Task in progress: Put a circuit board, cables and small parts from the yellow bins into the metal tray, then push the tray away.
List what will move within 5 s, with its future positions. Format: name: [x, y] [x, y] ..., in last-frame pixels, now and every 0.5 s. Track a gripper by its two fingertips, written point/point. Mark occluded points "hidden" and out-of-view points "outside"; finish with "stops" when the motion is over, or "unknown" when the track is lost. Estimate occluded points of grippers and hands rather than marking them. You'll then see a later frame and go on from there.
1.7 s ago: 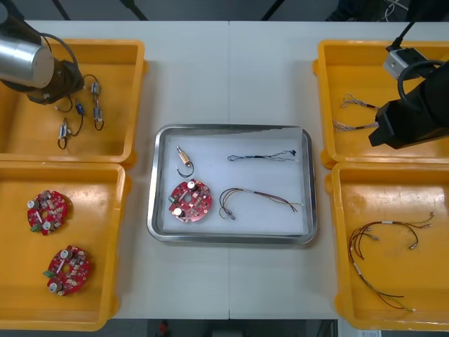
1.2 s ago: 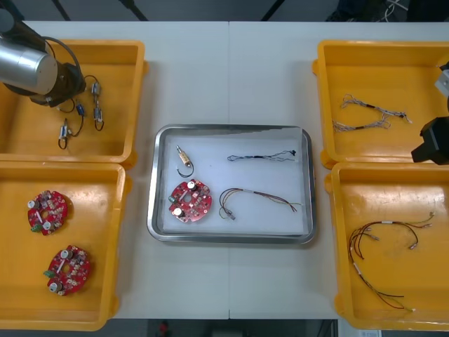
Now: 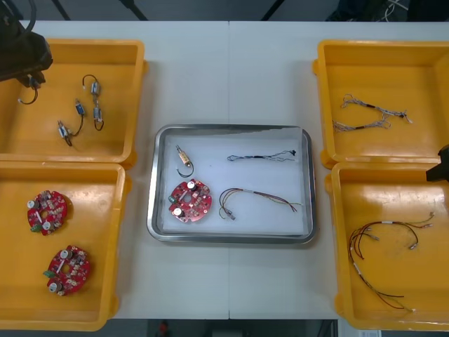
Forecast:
blue and silver solenoid with black wire: [29, 81] [41, 74] [91, 88] [142, 119] [182, 137] [201, 152] [204, 160] [204, 163] stops
left gripper: [25, 79]/[34, 75] [36, 72]/[46, 67] [85, 86]/[95, 81] [137, 117]/[147, 112] [176, 135]/[185, 130] [195, 150]/[204, 145] [198, 158]/[206, 154] [198, 162]/[207, 158] [194, 163]/[212, 156] [181, 158]/[213, 148] [140, 137]/[174, 129]

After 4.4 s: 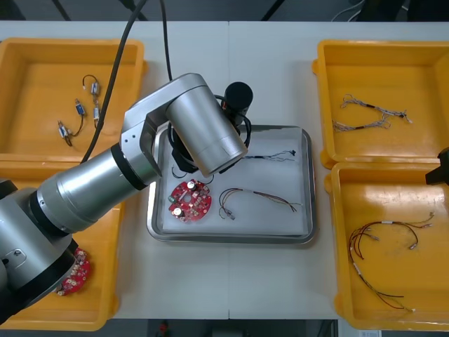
left gripper: [189, 162]/[220, 152] [148, 141]/[182, 133] [107, 121]/[144, 114] [70, 106]/[106, 98] [24, 107]/[61, 101] [1, 130]/[34, 127] [0, 161]/[24, 162] [0, 171]/[26, 174] [0, 173]/[29, 176] stops
right gripper: [427, 180]/[443, 154] [426, 181]/[443, 155] [425, 181]/[442, 156] [405, 186]/[421, 160] [356, 199]/[369, 173] [308, 218]/[317, 191] [268, 239]/[273, 211] [245, 249]/[248, 222] [231, 249]/[233, 222] [224, 250]/[226, 224] [226, 247]/[227, 232]

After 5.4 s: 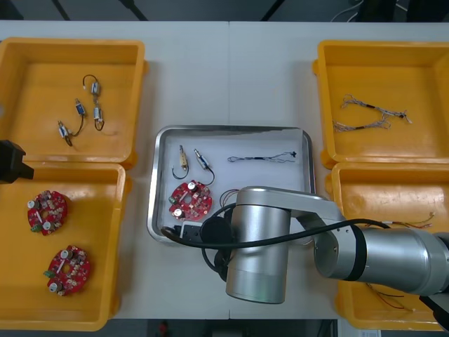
blue and silver solenoid with black wire: [205, 166] [212, 159] [208, 135] [204, 110] [204, 88] [204, 65] [204, 52] stops
gold solenoid with black wire: [182, 162] [190, 154] [187, 131] [183, 107] [184, 85] [184, 62] [184, 49] stops
paper-lined metal tray: [232, 185] [237, 182] [233, 154] [228, 126] [228, 102] [228, 78] [228, 64] stops
round red circuit board: [191, 201] [194, 194] [192, 168] [189, 142] [190, 118] [192, 94] [192, 79] stops
thin grey cable bundle: [262, 158] [270, 158] [264, 132] [258, 106] [257, 83] [256, 60] [255, 46] [255, 44] [255, 44] hidden [255, 44]
red, black and yellow cable: [255, 202] [259, 200] [255, 172] [250, 144] [250, 120] [250, 95] [249, 80] stops
right gripper: [227, 244]/[228, 238] [228, 240]/[229, 235] [227, 209]/[227, 204] [225, 178]/[226, 173] [227, 152]/[228, 147] [229, 125]/[229, 120] [230, 109]/[231, 104] [230, 106]/[231, 100] [228, 117]/[232, 93] [234, 114]/[242, 88] [271, 114]/[281, 88]

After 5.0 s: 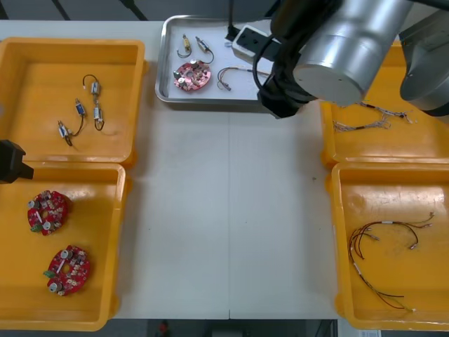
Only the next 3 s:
right gripper: [271, 114]/[281, 88] [337, 120]/[349, 95] [400, 136]/[412, 110] [445, 158]/[448, 133] outside [440, 182]/[448, 156] [439, 183]/[448, 158]

